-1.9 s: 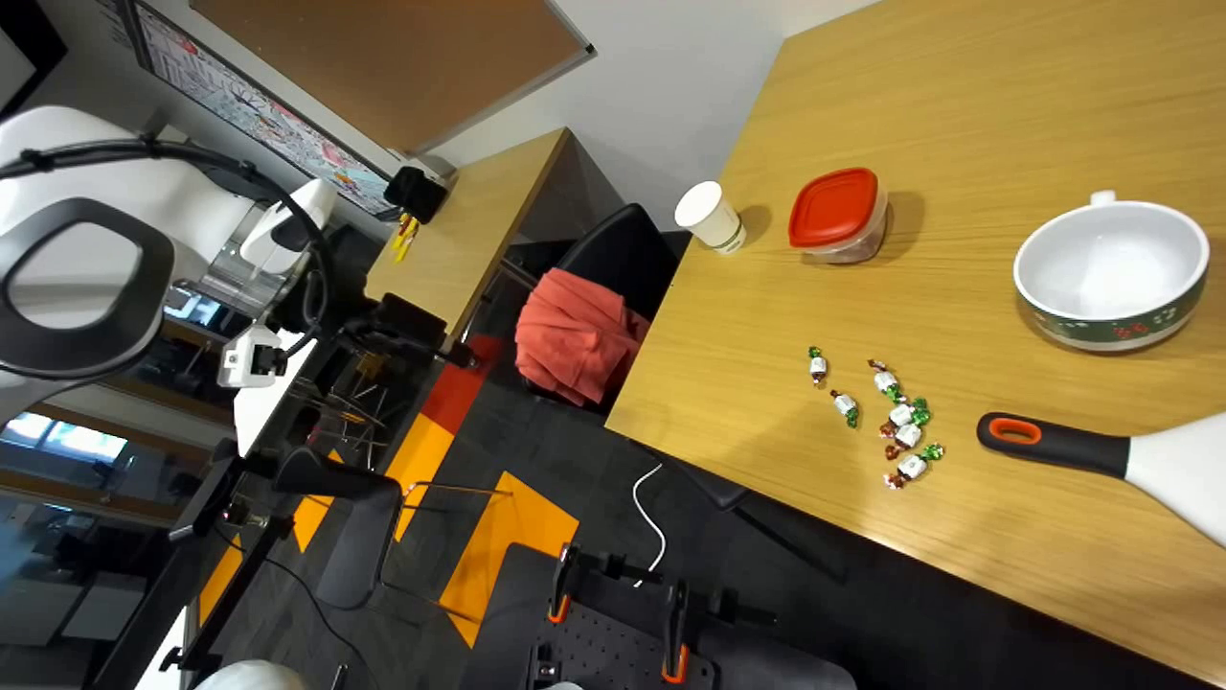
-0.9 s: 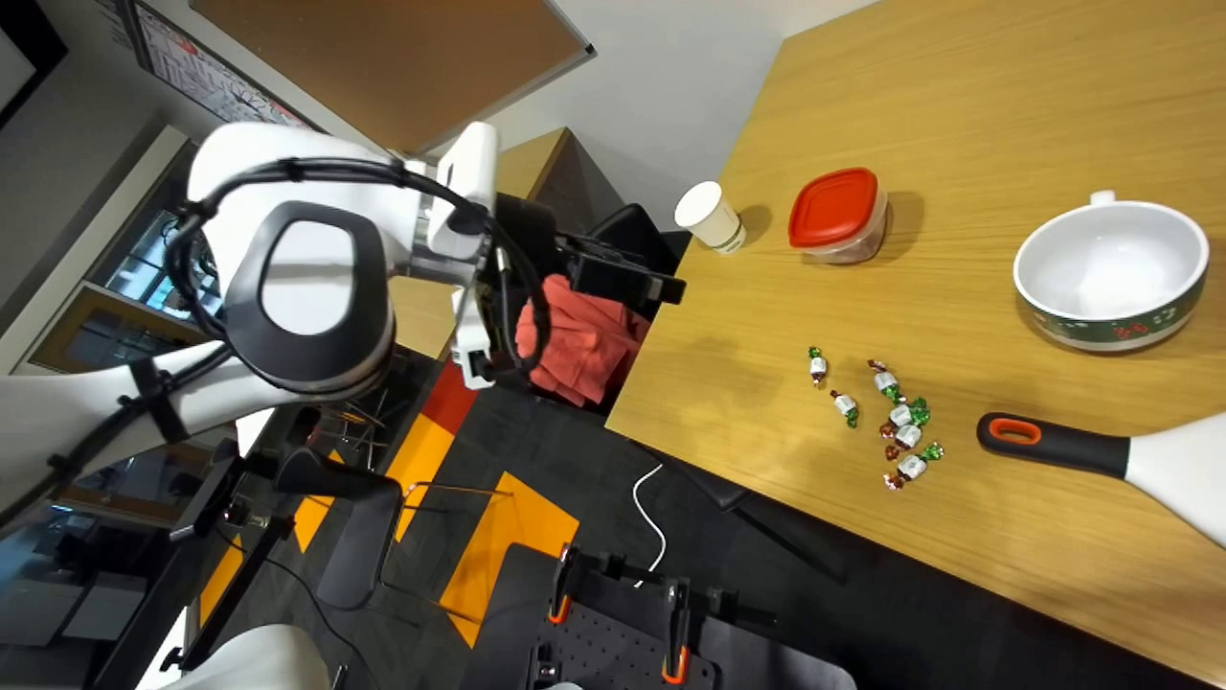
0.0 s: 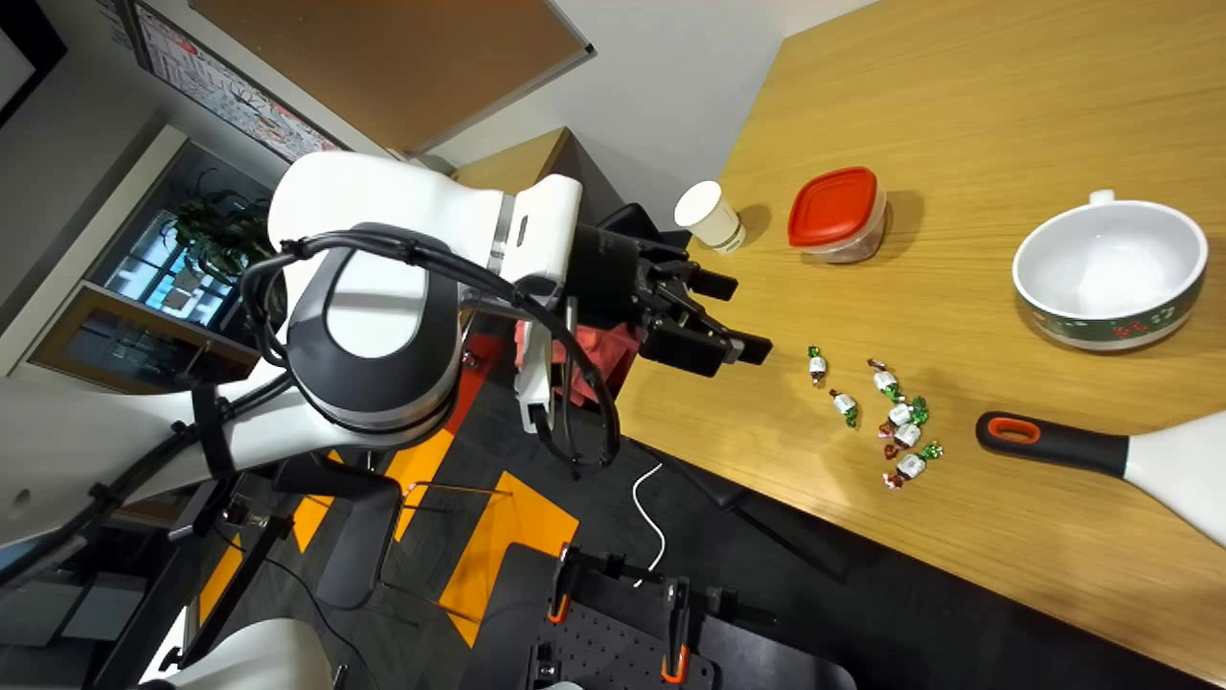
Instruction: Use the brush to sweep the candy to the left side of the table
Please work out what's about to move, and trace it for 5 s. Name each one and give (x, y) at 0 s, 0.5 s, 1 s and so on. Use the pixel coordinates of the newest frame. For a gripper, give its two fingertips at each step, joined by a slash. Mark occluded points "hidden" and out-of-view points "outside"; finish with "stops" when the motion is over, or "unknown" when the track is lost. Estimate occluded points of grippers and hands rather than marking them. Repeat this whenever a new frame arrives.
gripper: (764, 345)/(732, 290) (846, 405)/(829, 312) (926, 433)/(920, 325) (931, 432)/(926, 325) (967, 452)/(970, 349) (1015, 471)/(1017, 372) (1042, 471)/(1041, 375) (1053, 479)/(1051, 384) (1059, 493)/(1059, 400) (1074, 485)/(1075, 407) (1080, 457)/(1079, 420)

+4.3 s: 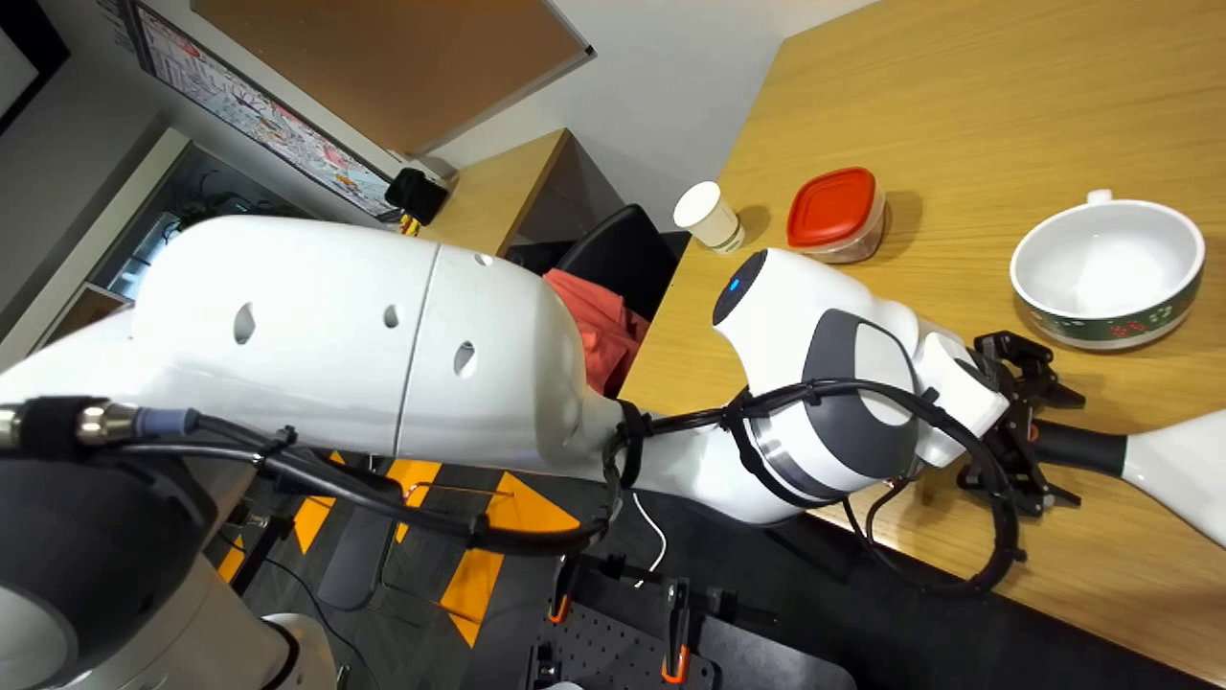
white hand brush with black handle and bristles: (1165, 466) (1168, 459) (1167, 454) (1164, 449) (1149, 424) (1134, 369) (1119, 314) (1076, 273) (1054, 297) (1019, 370) (978, 425)
gripper: (1067, 493)/(1069, 402) (1081, 463)/(1081, 420) (1066, 455)/(1066, 418) (1067, 456)/(1069, 413) (1022, 432)/(1023, 388) (1013, 401)/(1012, 354) (981, 376)/(965, 336) (912, 369)/(885, 344) (910, 378)/(884, 352) (848, 422)/(836, 388) (817, 434)/(815, 399)

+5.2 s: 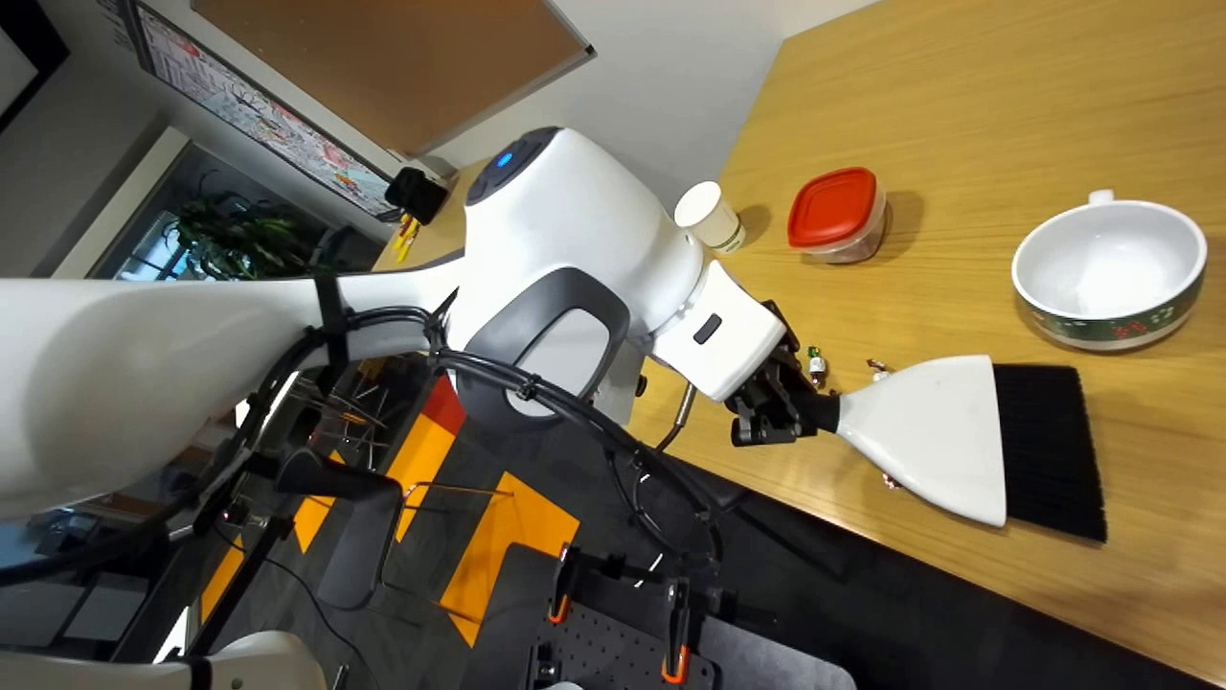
white hand brush with black handle and bristles: (962, 437) (951, 446) (914, 434) (875, 420) (839, 403) (799, 381) (750, 361) (714, 345) (714, 341) (727, 319) (755, 321)
foil-wrapped candy: (885, 381) (881, 376) hidden hidden hidden hidden (812, 307) (812, 307) (812, 307) (812, 307) hidden
foil-wrapped candy: (914, 466) hidden hidden hidden hidden hidden hidden hidden hidden (739, 370) (739, 370)
gripper: (809, 429)/(809, 395) (806, 431)/(807, 398) (783, 416)/(789, 384) (763, 398)/(770, 369) (735, 382)/(742, 356) (700, 367)/(705, 343) (662, 353)/(666, 331) (636, 343)/(638, 322) (634, 346)/(635, 326) (639, 335)/(639, 313) (662, 335)/(660, 312)

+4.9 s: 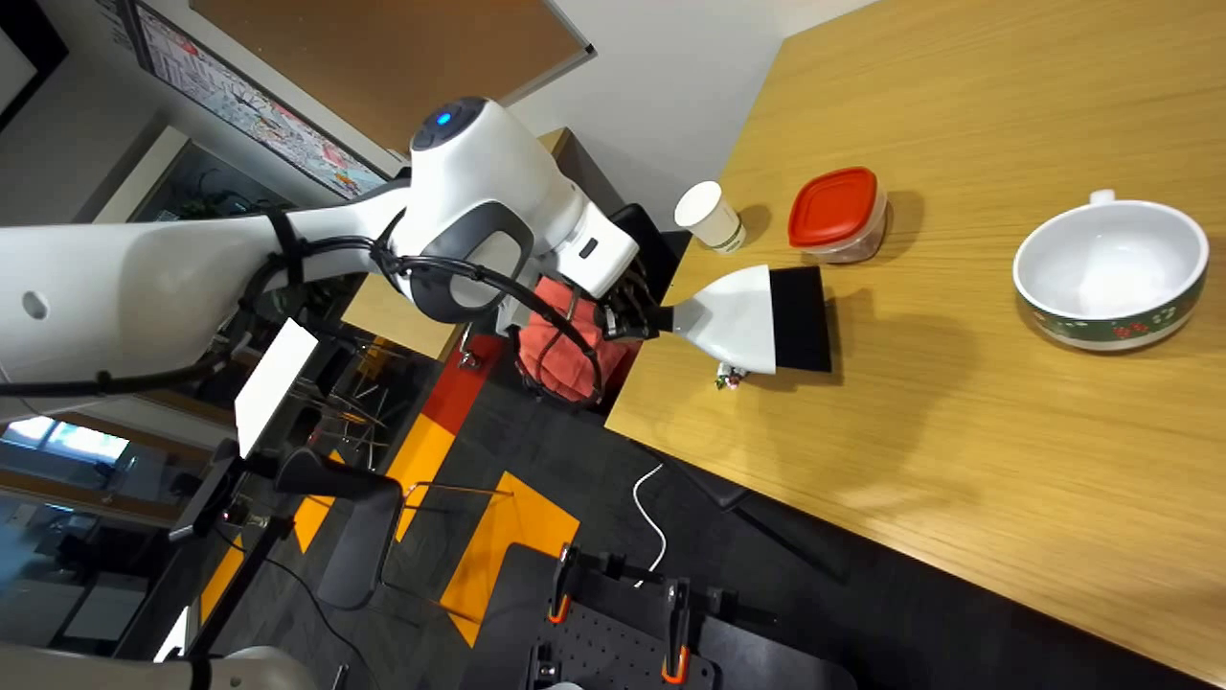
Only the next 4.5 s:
white hand brush with black handle and bristles: (747, 320) (774, 322) (777, 322) (765, 315) (736, 318) (718, 321) (747, 309) (813, 352) (879, 396) (941, 437)
gripper: (653, 333)/(652, 311) (685, 339)/(682, 315) (691, 335)/(688, 314) (683, 321)/(680, 302) (655, 330)/(652, 313) (636, 335)/(632, 319) (656, 324)/(653, 308) (738, 331)/(738, 308) (812, 388)/(817, 360) (819, 419)/(829, 387)

